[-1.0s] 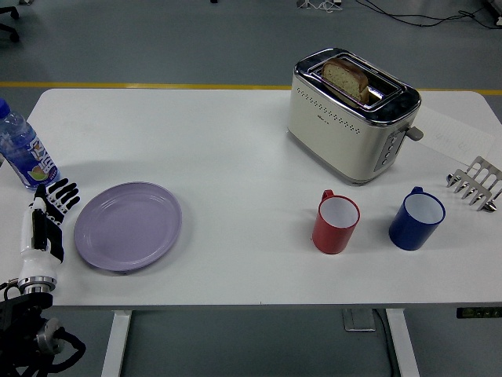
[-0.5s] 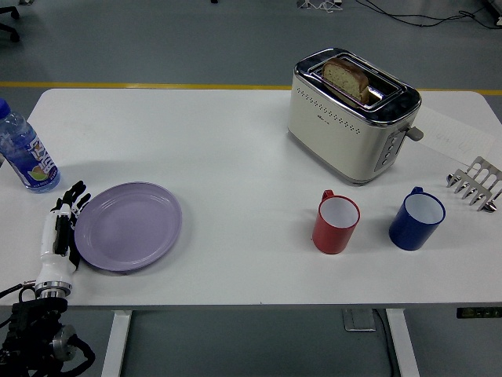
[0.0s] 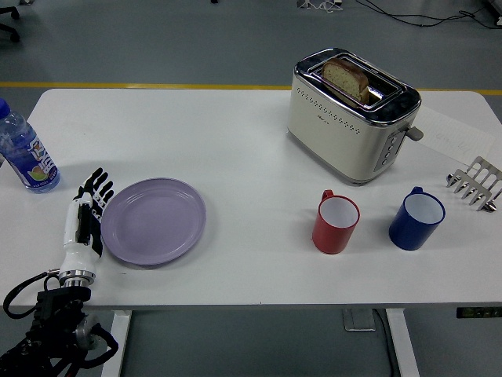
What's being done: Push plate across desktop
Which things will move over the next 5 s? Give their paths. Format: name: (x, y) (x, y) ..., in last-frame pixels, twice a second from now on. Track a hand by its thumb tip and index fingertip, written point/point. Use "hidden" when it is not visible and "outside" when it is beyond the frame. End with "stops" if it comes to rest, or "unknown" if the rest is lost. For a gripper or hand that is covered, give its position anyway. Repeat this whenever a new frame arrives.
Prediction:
purple plate: (153, 221) (177, 219) (194, 221) (212, 219) (221, 223) (232, 224) (236, 225) stops
black and white robot hand: (90, 181)/(100, 169) (115, 178)/(125, 167) (132, 178)/(144, 167) (152, 183)/(165, 171) (161, 183)/(175, 172) (176, 186)/(191, 174) (186, 183)/(202, 171) (150, 165)/(168, 154) (64, 151)/(88, 146) (12, 161)/(42, 155) (18, 168)/(49, 161)

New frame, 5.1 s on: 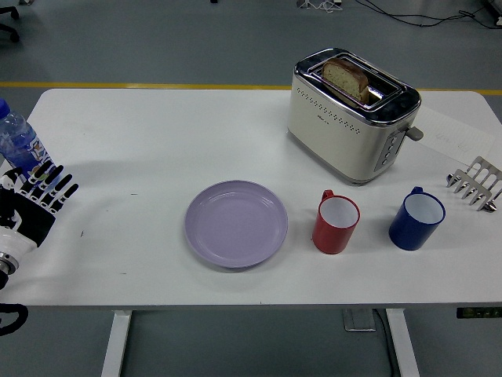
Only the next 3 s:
black and white robot hand: (20, 170)/(50, 163) (19, 166)/(49, 159) (14, 165)/(45, 158) (9, 165)/(38, 158) (5, 167)/(35, 160) stops

